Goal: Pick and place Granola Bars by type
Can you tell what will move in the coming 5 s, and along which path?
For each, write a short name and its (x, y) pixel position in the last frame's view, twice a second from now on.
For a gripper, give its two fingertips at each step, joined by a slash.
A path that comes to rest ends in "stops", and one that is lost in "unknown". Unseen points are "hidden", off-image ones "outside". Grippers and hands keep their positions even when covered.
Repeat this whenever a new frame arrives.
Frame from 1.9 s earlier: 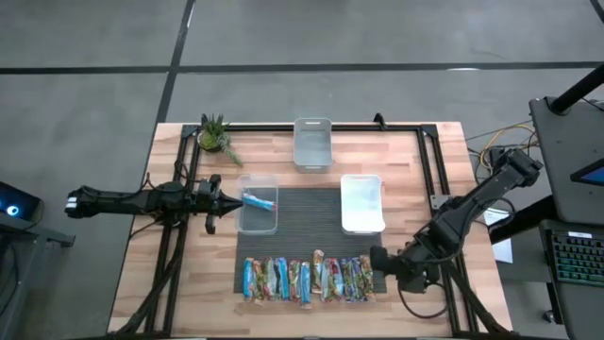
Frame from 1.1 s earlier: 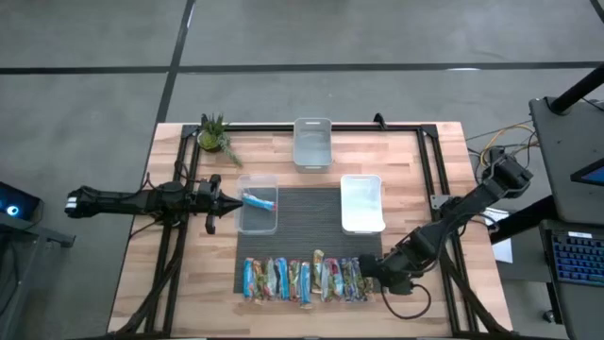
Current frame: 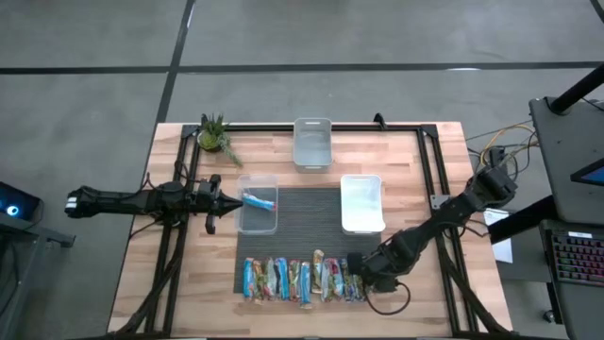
brown-wrapped granola bar: (367, 278) (367, 278) (367, 278) (367, 276) (367, 262) (367, 233) (365, 206) (367, 190) (363, 191) (360, 186) (360, 186)
robot's right gripper: (373, 270)/(363, 270) (372, 269)/(362, 269) (369, 269)/(363, 269) (368, 269)/(365, 268) (370, 263)/(367, 262) (370, 229)/(368, 227) (366, 206)/(365, 203) (369, 190)/(368, 187) (368, 192)/(367, 190) (364, 187)/(364, 185) (366, 187)/(366, 184)

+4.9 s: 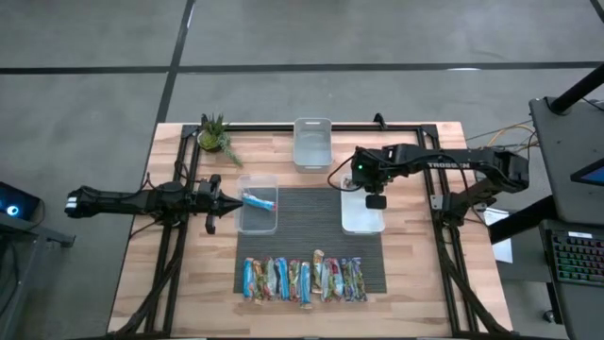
robot's right gripper: (365, 186)/(365, 184) (367, 189)/(366, 183) (365, 193)/(365, 190) (366, 202)/(366, 202) (362, 219)/(362, 219) (372, 248)/(372, 248) (380, 271)/(380, 271) (372, 280)/(372, 280) (369, 279)/(366, 279) (370, 280)/(358, 280) (371, 278)/(359, 279)

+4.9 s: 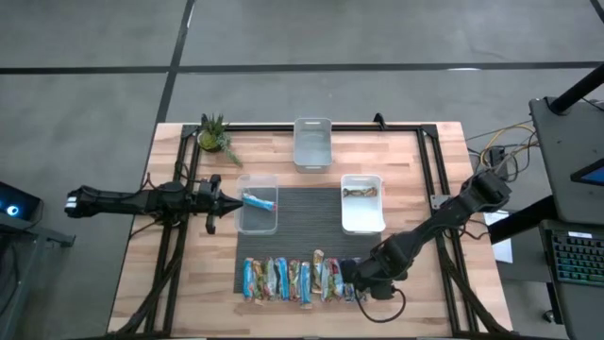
purple-wrapped granola bar: (359, 280) (359, 280) (359, 280) (359, 280) (359, 280) (359, 280) (359, 280) (359, 280) (360, 280) (357, 278) (347, 254)
robot's right gripper: (371, 279)/(359, 279) (366, 272)/(353, 272) (366, 271)/(354, 271) (365, 271)/(353, 271) (364, 269)/(352, 269) (366, 268)/(353, 268) (369, 266)/(356, 266) (368, 267)/(358, 267) (366, 268)/(361, 268) (364, 268)/(361, 268) (348, 257)/(345, 256)

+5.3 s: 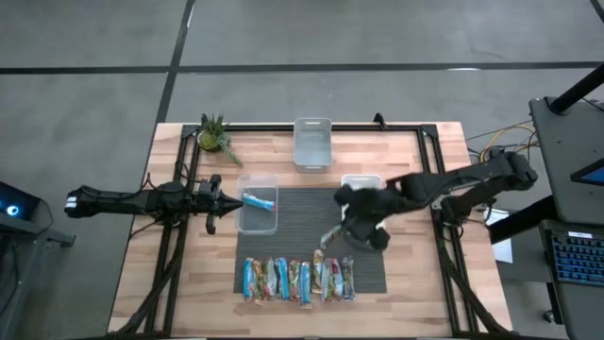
purple-wrapped granola bar: (338, 230) (332, 197) (319, 163) (313, 148) (315, 146) (315, 149) (313, 147) (311, 148) (311, 153) (311, 159) (311, 161)
robot's right gripper: (342, 230)/(340, 227) (343, 198)/(341, 195) (326, 164)/(326, 161) (322, 147)/(322, 144) (330, 151)/(330, 148) (328, 152)/(328, 150) (326, 151)/(326, 149) (323, 153)/(323, 150) (323, 157)/(323, 151) (323, 156)/(323, 156) (331, 191)/(331, 191)

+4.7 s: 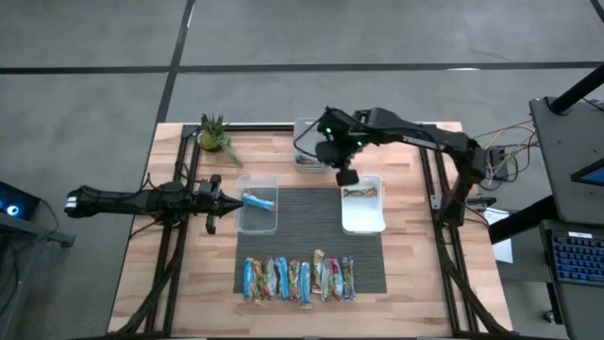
robot's right gripper: (326, 165)/(326, 165) (339, 210)/(339, 210) (363, 253)/(363, 253) (382, 282)/(382, 282) (367, 287)/(367, 287) (355, 270)/(355, 270) (347, 265)/(347, 265) (354, 271)/(351, 270) (361, 274)/(348, 272) stops

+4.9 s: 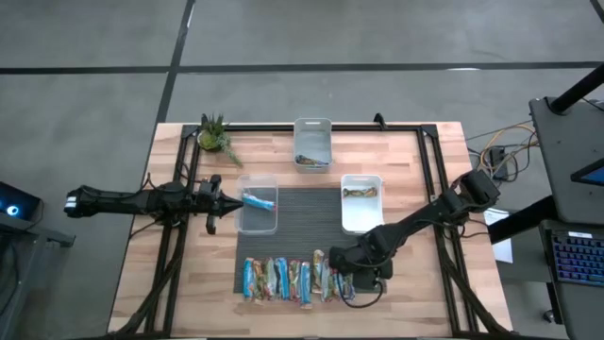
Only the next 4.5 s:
purple-wrapped granola bar: (347, 279) (347, 279) (347, 278) (347, 278) (347, 278) (347, 274) (341, 259) (329, 229) (326, 183) (328, 145)
robot's right gripper: (359, 274)/(346, 272) (356, 271)/(343, 268) (355, 271)/(342, 268) (353, 270)/(344, 268) (351, 269)/(347, 268) (351, 266)/(348, 265) (343, 259)/(340, 257) (334, 228)/(333, 225) (330, 186)/(330, 183) (332, 150)/(332, 147)

